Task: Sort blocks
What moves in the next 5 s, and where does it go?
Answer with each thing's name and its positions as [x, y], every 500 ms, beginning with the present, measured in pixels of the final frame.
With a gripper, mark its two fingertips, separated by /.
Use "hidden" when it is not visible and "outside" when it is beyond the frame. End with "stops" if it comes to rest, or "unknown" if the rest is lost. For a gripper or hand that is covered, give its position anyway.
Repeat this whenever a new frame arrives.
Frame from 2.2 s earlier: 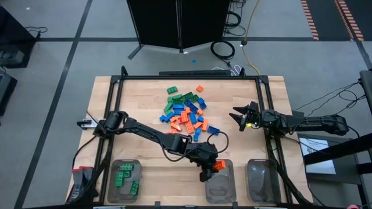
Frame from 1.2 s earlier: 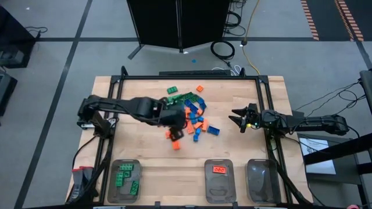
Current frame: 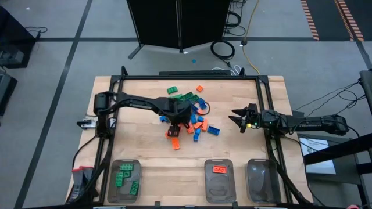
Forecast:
orange brick: hidden hidden hidden [212, 142] [219, 163] [219, 175] [215, 192] [214, 195] stops
robot's left gripper: [180, 121]/[178, 129] [179, 126]/[178, 130] [187, 124]/[187, 129] [215, 144]/[214, 150] [221, 168]/[220, 174] [221, 175]/[219, 180] [222, 170]/[219, 182] [184, 123]/[185, 136] [175, 134]/[170, 144] [182, 138]/[175, 146] [182, 139]/[173, 146]

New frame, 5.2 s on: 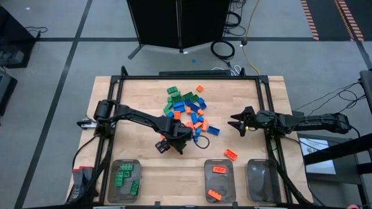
orange brick: hidden [174, 145] [172, 147] [171, 149] hidden hidden [218, 164] [218, 175] [219, 187] stops
robot's left gripper: [178, 139]/[170, 146] [181, 138]/[173, 145] [174, 143]/[167, 151] [173, 143]/[166, 151] [177, 140]/[175, 144] [217, 137]/[216, 142] [224, 169]/[222, 174] [224, 170]/[221, 178] [225, 158]/[221, 170] [176, 112]/[181, 124] [165, 127]/[170, 137]

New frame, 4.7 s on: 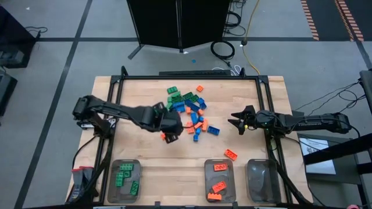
orange brick: [167, 135] hidden hidden [192, 126] [218, 137] [218, 154] [217, 172] [222, 179] stops
robot's left gripper: [170, 117]/[174, 128] [167, 127]/[171, 136] [164, 131]/[167, 136] [198, 121]/[200, 125] [223, 146]/[223, 151] [221, 164]/[221, 168] [222, 161]/[221, 171] [226, 162]/[224, 172] [212, 134]/[211, 147] [203, 132]/[204, 145] [201, 133]/[201, 146]
robot's right gripper: [228, 120]/[231, 115] [227, 120]/[231, 114] [228, 120]/[231, 114] [227, 120]/[231, 114] [227, 120]/[231, 115] [227, 121]/[229, 116] [235, 119]/[237, 111] [243, 135]/[244, 128] [239, 141]/[239, 141] [232, 148]/[232, 148] [231, 154]/[231, 154]

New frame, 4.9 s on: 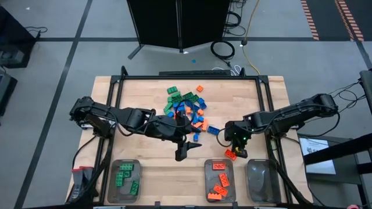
orange brick: [231, 154] [227, 151] [224, 147] [224, 147] [222, 147] [212, 146] [202, 145] [196, 144] hidden hidden hidden
robot's left gripper: [201, 133]/[201, 146] [198, 133]/[198, 146] [197, 132]/[197, 145] [190, 130]/[191, 143] [188, 130]/[190, 142] [188, 130]/[189, 142] [187, 130]/[189, 142] [182, 117]/[190, 125] [191, 129]/[199, 136] [190, 135]/[198, 140] [193, 142]/[201, 147]
robot's right gripper: [231, 153]/[231, 153] [231, 155]/[231, 155] [213, 140]/[213, 140] [235, 140]/[235, 140] [230, 147]/[230, 147] [233, 148]/[233, 148] [205, 138]/[205, 138] [217, 104]/[217, 104] [268, 73]/[268, 73] [266, 82]/[266, 82] [259, 86]/[259, 86]

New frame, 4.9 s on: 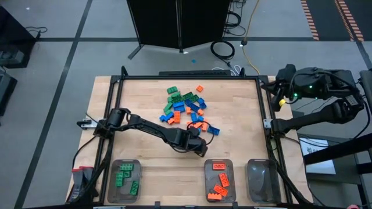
orange brick: hidden hidden hidden hidden [227, 166] [221, 171] [215, 173] [213, 173] stops
robot's left gripper: [192, 142]/[200, 147] [193, 142]/[200, 148] [194, 142]/[197, 145] [201, 134]/[204, 138] [224, 162]/[223, 167] [220, 176]/[220, 180] [217, 171]/[217, 180] [223, 148]/[224, 160] [217, 118]/[216, 129] [215, 125]/[213, 135] [212, 127]/[210, 133]
robot's right gripper: [260, 86]/[260, 86] [259, 86]/[259, 86] [258, 85]/[258, 85] [259, 85]/[259, 85] [259, 85]/[259, 85] [260, 85]/[260, 85] [260, 86]/[260, 86] [262, 87]/[262, 87] [264, 88]/[264, 88] [270, 88]/[270, 88] [271, 87]/[271, 87]

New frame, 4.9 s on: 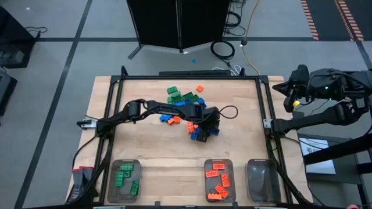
blue brick: [213, 131] [215, 128] [228, 101] [231, 97] [230, 100] [229, 101] [227, 100] [227, 100] [230, 104] [242, 125] [254, 145]
robot's left gripper: [213, 127]/[210, 135] [214, 125]/[213, 129] [228, 98]/[229, 104] [230, 96]/[231, 103] [228, 97]/[228, 103] [228, 100]/[228, 106] [227, 99]/[227, 105] [227, 99]/[227, 105] [226, 99]/[227, 105] [211, 95]/[213, 109] [206, 101]/[208, 116]
robot's right gripper: [271, 87]/[271, 87] [270, 87]/[270, 87] [265, 83]/[265, 83] [238, 101]/[237, 90] [236, 103]/[235, 85] [227, 107]/[226, 89] [228, 104]/[227, 90] [229, 103]/[228, 93] [228, 101]/[228, 95] [244, 102]/[245, 96] [257, 144]/[257, 140]

